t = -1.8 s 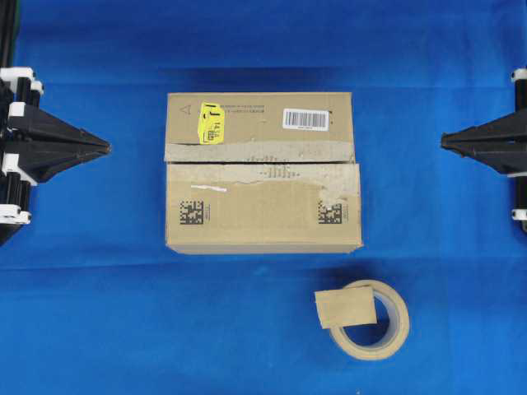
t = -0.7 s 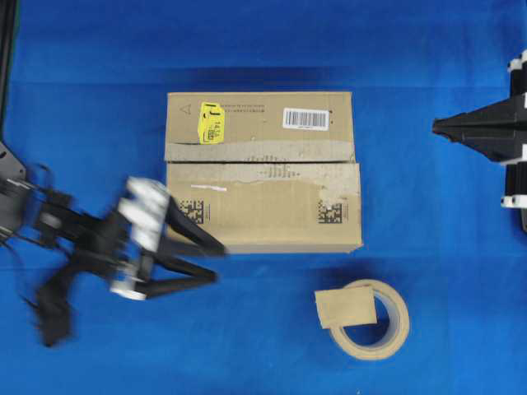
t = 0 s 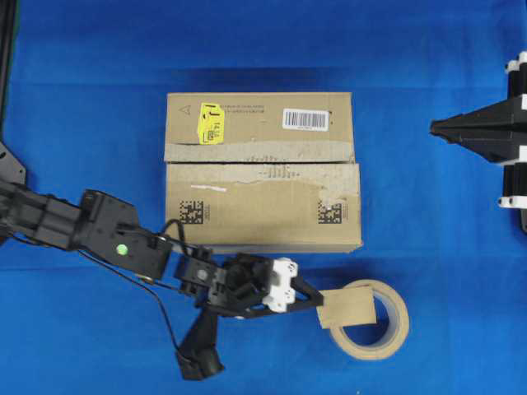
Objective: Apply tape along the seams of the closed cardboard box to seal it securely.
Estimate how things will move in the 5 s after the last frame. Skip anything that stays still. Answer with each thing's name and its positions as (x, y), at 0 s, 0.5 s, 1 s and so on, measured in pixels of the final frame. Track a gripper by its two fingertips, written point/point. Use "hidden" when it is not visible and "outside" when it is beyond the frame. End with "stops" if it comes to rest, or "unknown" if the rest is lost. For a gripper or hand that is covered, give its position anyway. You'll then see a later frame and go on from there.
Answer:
strip of tan tape: (346, 307) (346, 307) (348, 307) (334, 300) (317, 262) (300, 216) (283, 169) (274, 160) (271, 160) stops
robot's left gripper: (323, 310)/(300, 314) (342, 319)/(316, 322) (329, 321)/(327, 321) (327, 318)/(325, 318) (301, 258)/(299, 258) (283, 178)/(282, 178) (271, 166)/(270, 166) (260, 171)/(258, 172) (256, 173)/(254, 173) stops
robot's right gripper: (439, 138)/(439, 120) (437, 140)/(437, 121) (437, 139)/(437, 121) (437, 140)/(437, 121) (447, 134)/(447, 114) (449, 126)/(449, 106) (437, 126)/(437, 106) (416, 118)/(417, 99) (369, 118)/(370, 100) (313, 133)/(318, 89) (296, 147)/(301, 106)

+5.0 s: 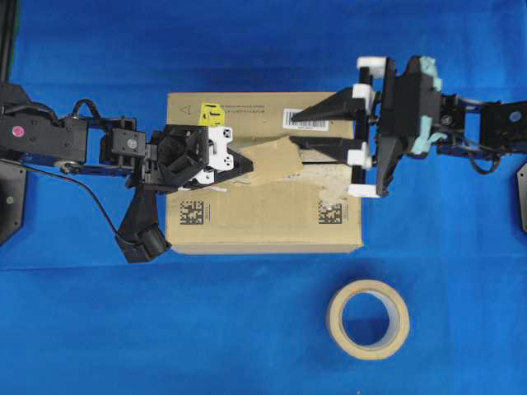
robot's left gripper: (253, 173)/(251, 173) (251, 173)/(249, 174) (248, 173)/(246, 173) (260, 167)/(236, 178) (258, 159)/(233, 172) (252, 154)/(225, 167) (247, 153)/(220, 166) (239, 146)/(217, 166) (248, 150)/(248, 153) (270, 154)/(270, 157) (260, 160)/(260, 163)
robot's right gripper: (295, 148)/(299, 108) (283, 169)/(286, 132) (283, 172)/(288, 135) (284, 171)/(288, 136) (285, 176)/(289, 140) (286, 178)/(291, 142) (287, 178)/(292, 143) (292, 181)/(296, 145) (290, 136)/(293, 119) (258, 138)/(260, 124) (259, 162)/(261, 148)

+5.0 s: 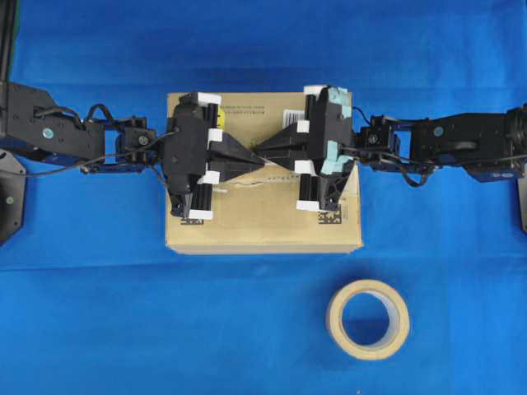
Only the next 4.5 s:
robot's left gripper: (261, 160)/(261, 163) (235, 160)/(235, 163) (243, 165)/(242, 168) (267, 174)/(267, 177) (249, 180)/(248, 183) (230, 179)/(231, 182) (226, 181)/(226, 184) (185, 170)/(185, 174) (124, 170)/(124, 173) (105, 175)/(105, 178)
robot's right gripper: (259, 161)/(261, 148) (287, 171)/(288, 158) (285, 163)/(286, 149) (259, 156)/(260, 142) (261, 175)/(263, 162) (294, 184)/(296, 171) (295, 177)/(296, 163) (360, 165)/(360, 149) (421, 174)/(420, 159) (423, 180)/(422, 166)

